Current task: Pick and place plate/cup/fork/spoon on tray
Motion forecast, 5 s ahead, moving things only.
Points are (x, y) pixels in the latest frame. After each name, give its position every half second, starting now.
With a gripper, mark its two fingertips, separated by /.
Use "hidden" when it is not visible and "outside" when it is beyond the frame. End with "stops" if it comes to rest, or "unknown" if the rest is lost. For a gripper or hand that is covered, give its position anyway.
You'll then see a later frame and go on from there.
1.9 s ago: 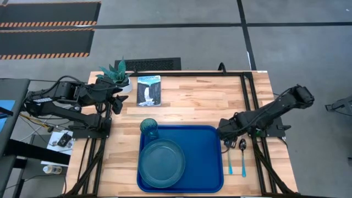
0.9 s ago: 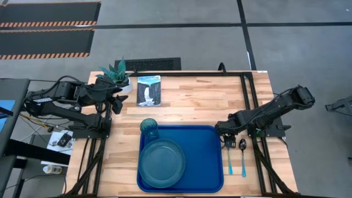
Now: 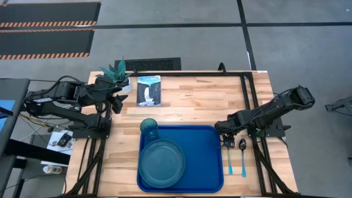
fork with teal handle: (229, 157) (227, 156) (226, 154) (228, 151) (230, 150) (232, 151) stops
robot's right gripper: (225, 140)/(226, 132) (226, 138)/(227, 133) (230, 134)/(230, 134) (235, 132)/(235, 132) (234, 131)/(234, 130) (231, 132)/(233, 126) (230, 131)/(231, 124) (230, 131)/(231, 124) (229, 133)/(230, 125) (228, 133)/(229, 126) (230, 131)/(232, 123)

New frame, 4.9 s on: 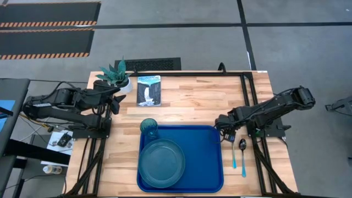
robot's right gripper: (229, 131)/(231, 124) (233, 131)/(237, 124) (230, 133)/(233, 126) (232, 129)/(237, 123) (229, 126)/(236, 123) (231, 132)/(238, 128) (229, 136)/(235, 131) (230, 140)/(235, 133) stops

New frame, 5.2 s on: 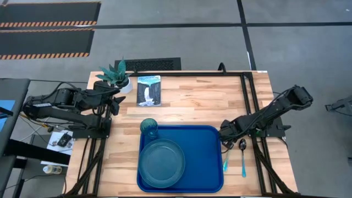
fork with teal handle: (228, 153) (234, 155) (239, 152) (236, 152) (230, 153) (222, 157) (209, 156) (202, 160) (199, 160) stops
robot's right gripper: (231, 138)/(233, 135) (234, 136)/(234, 136) (234, 132)/(234, 132) (229, 133)/(229, 133) (224, 135)/(224, 135) (217, 142)/(217, 142) (205, 137)/(205, 137) (196, 140)/(196, 140) stops

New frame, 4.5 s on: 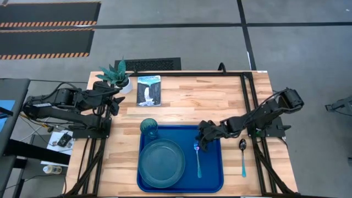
spoon with teal handle: (243, 157) (243, 157) (243, 157) (243, 157) (243, 157) (243, 157) (243, 157) (243, 157) (242, 157) (236, 156) (224, 152)
robot's right gripper: (195, 139)/(195, 139) (196, 139)/(196, 138) (197, 139)/(198, 138) (197, 138)/(198, 137) (196, 136)/(199, 132) (229, 142)/(235, 139) (238, 153)/(245, 151) (237, 154)/(244, 153) (240, 152)/(240, 152) (240, 149)/(241, 149) (227, 144)/(227, 144)

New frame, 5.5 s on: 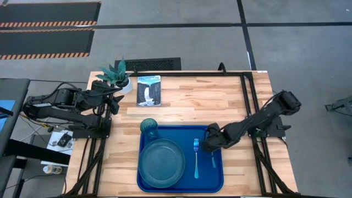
spoon with teal handle: (212, 149) (210, 153) (209, 156) stops
robot's right gripper: (210, 143)/(210, 143) (207, 152)/(208, 151) (207, 151)/(208, 151) (206, 149)/(208, 149) (207, 148)/(209, 146) (207, 136)/(211, 132) (206, 136)/(210, 131) (200, 137)/(202, 132) stops

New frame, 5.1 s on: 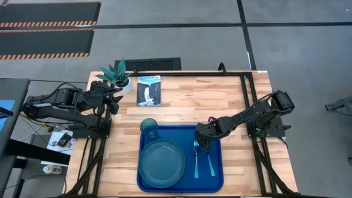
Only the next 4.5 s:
robot's left gripper: (117, 91)/(123, 96) (117, 91)/(123, 96) (117, 91)/(123, 96) (117, 91)/(123, 96) (117, 91)/(123, 96) (120, 89)/(125, 95) (109, 81)/(113, 87) (114, 90)/(116, 95) (126, 94)/(128, 98) (128, 93)/(130, 96)
robot's right gripper: (202, 139)/(204, 134) (201, 138)/(203, 133) (202, 139)/(204, 134) (204, 139)/(206, 134) (198, 136)/(200, 132) (192, 119)/(193, 113) (205, 106)/(206, 100) (219, 106)/(219, 101) (221, 110)/(220, 106) (218, 111)/(218, 108)

